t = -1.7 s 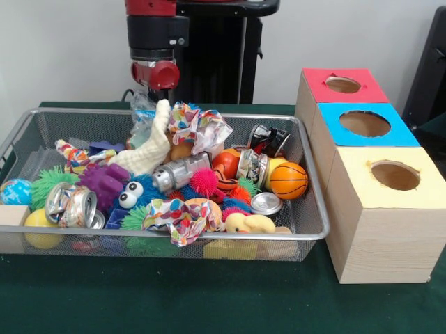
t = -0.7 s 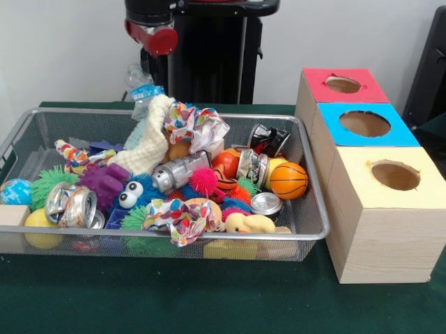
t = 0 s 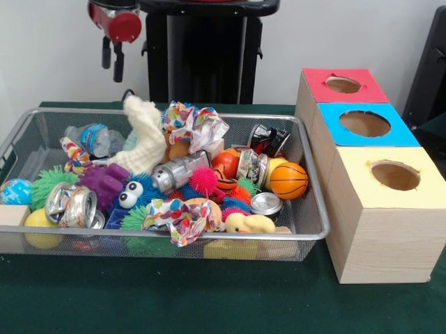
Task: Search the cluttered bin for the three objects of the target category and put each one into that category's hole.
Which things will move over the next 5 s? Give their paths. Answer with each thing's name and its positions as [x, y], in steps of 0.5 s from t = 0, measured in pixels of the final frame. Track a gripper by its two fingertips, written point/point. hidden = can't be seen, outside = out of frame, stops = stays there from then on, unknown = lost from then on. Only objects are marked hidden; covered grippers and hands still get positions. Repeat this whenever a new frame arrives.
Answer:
clear plastic bottle with blue label: [97, 140] [97, 140] [97, 140] [97, 140] [97, 140] [100, 142] [94, 142] [77, 143] [61, 142] [67, 145] [66, 144]
cream knitted sock: [143, 141] [142, 141] [141, 141] [141, 141] [141, 141] [142, 147] [139, 149] [133, 147] [127, 146] [130, 144] [131, 143]
light blue fuzzy sock: [138, 138] [138, 138] [138, 138] [138, 138] [138, 138] [143, 136] [144, 128] [134, 126] [121, 125] [127, 125] [128, 127]
small crumpled polka-dot paper: [81, 158] [81, 158] [81, 158] [81, 158] [81, 158] [81, 157] [77, 158] [65, 160] [45, 161] stops
dark blue toy block: [106, 152] [106, 152] [106, 152] [106, 152] [106, 152] hidden hidden hidden [77, 157] stops
gripper: [115, 78]/[105, 68] [100, 76]/[90, 66] [88, 80]/[77, 70] [73, 109]/[64, 98] [74, 139]/[67, 129] [118, 147]/[110, 135] [138, 151]/[130, 136] [110, 156]/[102, 140] [88, 160]/[83, 144] [98, 155]/[92, 139] [108, 136]/[103, 121]

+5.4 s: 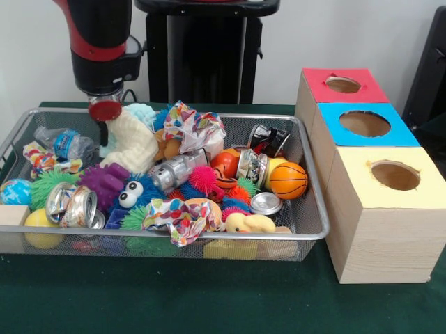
clear plastic bottle with blue label: [66, 144] [66, 145] [64, 144] [64, 146] [56, 147] [55, 148] [54, 148] [55, 147] [58, 146] [65, 145] [67, 137]
small crumpled polka-dot paper: [49, 161] [49, 161] [46, 161] [43, 161] [33, 162] stops
dark blue toy block: [81, 156] [81, 156] [81, 156] [78, 155] [69, 153] stops
gripper: [100, 139]/[96, 124] [94, 146]/[90, 131] [90, 136]/[85, 120] [84, 134]/[79, 119] [59, 139]/[56, 125] [57, 141]/[56, 127] [56, 142]/[56, 128] [58, 136]/[58, 136] [61, 136]/[61, 136] [69, 135]/[69, 135] [62, 112]/[62, 112]

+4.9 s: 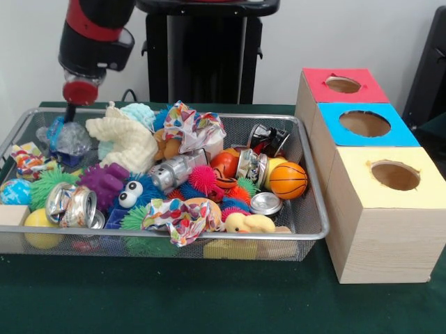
clear plastic bottle with blue label: [66, 137] [73, 135] [75, 135] [75, 135] [73, 137] [67, 143] [64, 145] [74, 146] [79, 149] stops
dark blue toy block: [66, 153] [66, 153] [66, 153] [66, 153] [63, 153] [51, 151] stops
gripper: [64, 117]/[64, 117] [54, 83]/[54, 83] [65, 56]/[65, 56] [73, 80]/[73, 80] [80, 116]/[80, 116] [78, 130]/[78, 130] [76, 142]/[73, 134] [85, 141]/[78, 125] [73, 144]/[66, 127] [64, 148]/[57, 131] [57, 150]/[51, 133]

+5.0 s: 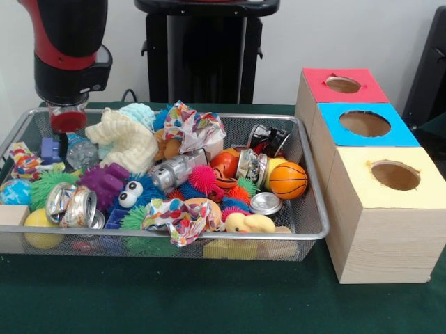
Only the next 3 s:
clear plastic bottle with blue label: [80, 149] [81, 148] [90, 147] [95, 148] [98, 149] hidden hidden
cream knitted sock: [126, 141] [126, 141] [128, 143] [129, 144] [132, 145] stops
light blue fuzzy sock: [126, 128] [127, 127] [132, 125] [134, 125] [135, 124] [139, 124] [139, 124]
gripper: [57, 150]/[51, 133] [60, 152]/[56, 135] [78, 149]/[75, 133] [87, 158]/[84, 142] [96, 164]/[93, 149] [113, 161]/[109, 151] [102, 164]/[96, 154]

